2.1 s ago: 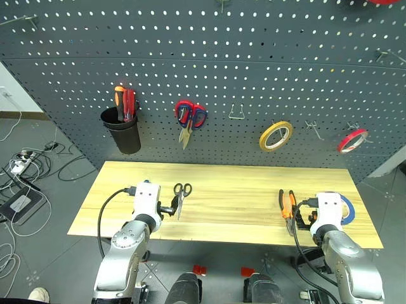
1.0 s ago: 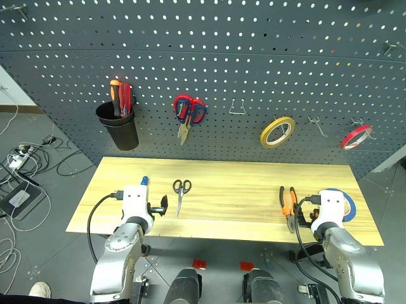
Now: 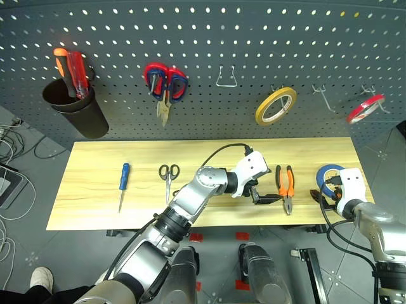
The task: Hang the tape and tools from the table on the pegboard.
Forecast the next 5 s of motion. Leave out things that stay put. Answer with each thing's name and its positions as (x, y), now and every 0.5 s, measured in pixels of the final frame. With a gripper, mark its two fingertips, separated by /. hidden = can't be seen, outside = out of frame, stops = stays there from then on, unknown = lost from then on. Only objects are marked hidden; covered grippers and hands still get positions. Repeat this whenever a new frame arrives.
blue tape roll: (333, 181) (335, 178) (335, 176) (336, 175) (322, 150) (335, 132) (332, 134) (327, 123) (319, 123) (311, 125) (306, 120)
orange and black pliers: (286, 189) (288, 185) (289, 185) (291, 184) (289, 198) (288, 204) stops
blue-handled screwdriver: (123, 186) (122, 182) (122, 181) (122, 179) (134, 191) (138, 196) stops
left gripper: (270, 170)/(283, 198) (276, 166)/(287, 193) (280, 157)/(291, 184) (284, 148)/(295, 175) (255, 143)/(273, 171) (264, 137)/(283, 164) (263, 136)/(282, 163) (266, 134)/(285, 162) (265, 134)/(284, 161) (263, 137)/(282, 164) (258, 153)/(276, 179)
right gripper: (310, 190)/(346, 189) (314, 184)/(342, 184) (317, 181)/(336, 181) (321, 178)/(331, 178) (300, 155)/(308, 154) (308, 139)/(317, 136) (304, 141)/(314, 138) (300, 132)/(310, 128) (294, 132)/(311, 128) (290, 145)/(320, 141) (287, 168)/(324, 165)

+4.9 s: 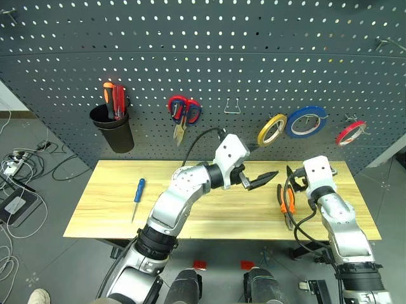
blue tape roll: (306, 122) (308, 109) (315, 96) (320, 90) (320, 90) (320, 89) (321, 101) (320, 115) (319, 118) stops
orange and black pliers: (286, 206) (286, 197) (288, 189) (289, 187) (289, 186) (273, 181) (256, 137) (253, 77) (249, 59) (247, 57) (247, 72)
small black-handled scissors: hidden (174, 188) (171, 181) (170, 178) (170, 177) (169, 177) (174, 181) (180, 187) stops
blue-handled screwdriver: (138, 199) (131, 194) (126, 186) (125, 184) (124, 183) (124, 183) (128, 183) hidden hidden hidden hidden
left gripper: (260, 145)/(279, 172) (251, 179)/(264, 206) (246, 190)/(255, 218) (243, 190)/(253, 218) (241, 187)/(251, 214) (235, 177)/(248, 206) (215, 147)/(236, 172) (208, 119)/(236, 139) (208, 105)/(237, 125) stops
right gripper: (287, 165)/(324, 162) (285, 179)/(320, 177) (281, 184)/(310, 183) (281, 184)/(300, 183) (281, 184)/(298, 183) (266, 179)/(282, 177) (243, 133)/(266, 127) (235, 74)/(267, 64) (230, 56)/(263, 45) (229, 51)/(262, 42) (231, 65)/(261, 57)

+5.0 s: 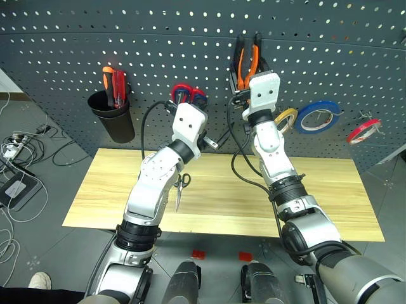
blue tape roll: (317, 117) (317, 117) (315, 117) (319, 113) (331, 98) (340, 87) (343, 83) (342, 86) (339, 92) (323, 115) (318, 122)
orange and black pliers: (247, 72) (247, 89) (240, 92) (244, 87) (248, 68) (250, 52) (251, 47) (252, 51) (254, 58) (247, 89) (246, 96)
small black-handled scissors: (181, 189) (181, 189) (180, 189) hidden (177, 174) (174, 169) (174, 167) (176, 166) (180, 164) (179, 134) (183, 126)
blue-handled screwdriver: hidden hidden (138, 189) (137, 188) (133, 178) (128, 172) (126, 170) (128, 172) (131, 174) hidden hidden
left gripper: (206, 105)/(234, 124) (206, 105)/(234, 125) (208, 110)/(235, 130) (178, 163)/(214, 172) (148, 180)/(185, 181) (147, 180)/(184, 181) (164, 178)/(175, 179) (170, 176)/(175, 177) (173, 174)/(177, 175) (170, 146)/(174, 148) (174, 138)/(178, 139)
right gripper: (231, 65)/(261, 57) (230, 65)/(266, 56) (225, 101)/(256, 85) (227, 167)/(247, 143) (210, 195)/(223, 164) (206, 200)/(217, 167) (207, 199)/(217, 167) (215, 191)/(227, 161) (227, 180)/(242, 151) (243, 160)/(263, 132) (247, 152)/(268, 122)

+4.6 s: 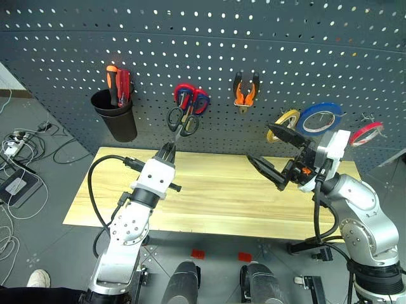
blue tape roll: (318, 119) (318, 123) (317, 126) (316, 127) (316, 126) (316, 120) (327, 103) (337, 88) (341, 82) (345, 84) (337, 99)
orange and black pliers: (246, 93) (246, 97) (246, 101) (245, 101) (244, 101) (243, 95) (246, 73) (249, 54) (249, 45) (255, 46) (255, 66)
small black-handled scissors: (180, 129) (184, 125) (188, 121) (188, 122) (189, 118) (187, 113) (181, 95) (175, 80) (172, 75) (176, 77) (184, 90)
blue-handled screwdriver: hidden hidden hidden (139, 197) (139, 197) hidden (133, 180) (128, 172) (128, 170) (136, 175) (138, 133)
left gripper: (171, 141)/(175, 143) (175, 137)/(179, 139) (179, 134)/(183, 135) (178, 135)/(185, 139) (160, 140)/(185, 149) (117, 171)/(154, 173) (97, 169)/(135, 171) (107, 163)/(134, 167) (128, 158)/(135, 161) (138, 163)/(145, 166) (138, 122)/(146, 124)
right gripper: (247, 155)/(266, 124) (246, 151)/(268, 121) (246, 147)/(270, 118) (246, 146)/(270, 118) (242, 150)/(265, 122) (221, 170)/(239, 138) (198, 176)/(212, 144) (191, 176)/(206, 146) (193, 168)/(209, 141) (207, 160)/(223, 135) (212, 153)/(231, 128)

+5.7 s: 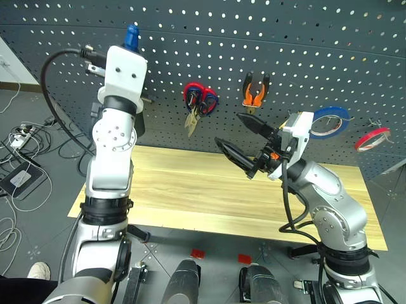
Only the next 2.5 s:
blue tape roll: (327, 122) (325, 123) (322, 121) (321, 121) (321, 121) (317, 125)
orange and black pliers: (254, 94) (254, 94) (250, 94) (249, 94) (249, 94) (246, 100)
blue-handled screwdriver: (128, 61) (119, 53) (116, 74) hidden (112, 100) (116, 107)
left gripper: (125, 49)/(135, 51) (115, 42)/(126, 43) (111, 63)/(122, 64) (94, 65)/(131, 73) (111, 88)/(159, 96) (137, 141)/(180, 145)
right gripper: (214, 138)/(237, 114) (207, 123)/(230, 101) (207, 124)/(231, 102) (208, 125)/(232, 102) (232, 136)/(256, 116) (264, 159)/(296, 151)

